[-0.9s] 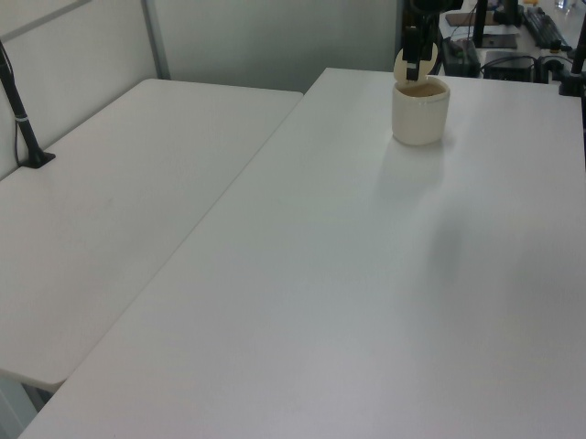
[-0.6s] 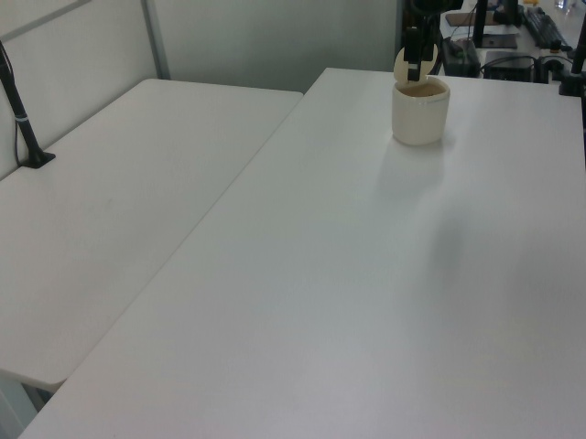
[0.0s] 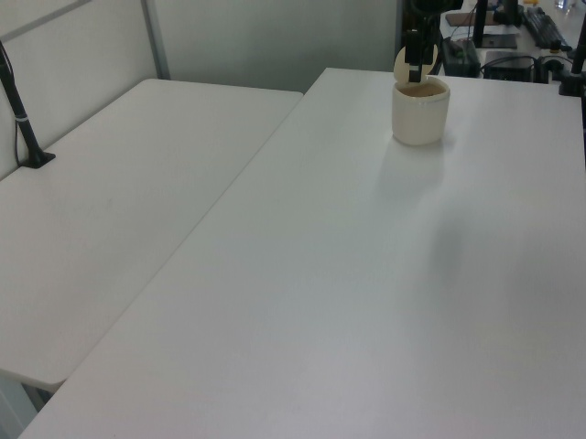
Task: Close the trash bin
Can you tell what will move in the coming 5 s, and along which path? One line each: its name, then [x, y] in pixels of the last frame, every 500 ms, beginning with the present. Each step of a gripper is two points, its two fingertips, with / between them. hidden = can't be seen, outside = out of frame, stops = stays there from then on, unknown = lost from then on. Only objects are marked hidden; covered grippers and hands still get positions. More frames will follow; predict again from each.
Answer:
cream trash bin lid: [415, 63] [415, 63] [415, 63] [415, 63] [415, 63] [415, 64] [419, 72] [420, 84] stops
gripper: [426, 65]/[415, 82] [421, 77]/[420, 80] [416, 62]/[416, 62] [418, 29]/[418, 30] [426, 7]/[425, 7] [418, 29]/[418, 30] [428, 60]/[428, 60] [428, 82]/[427, 82] [425, 91]/[425, 92] [420, 74]/[419, 75] [403, 78]/[402, 80]

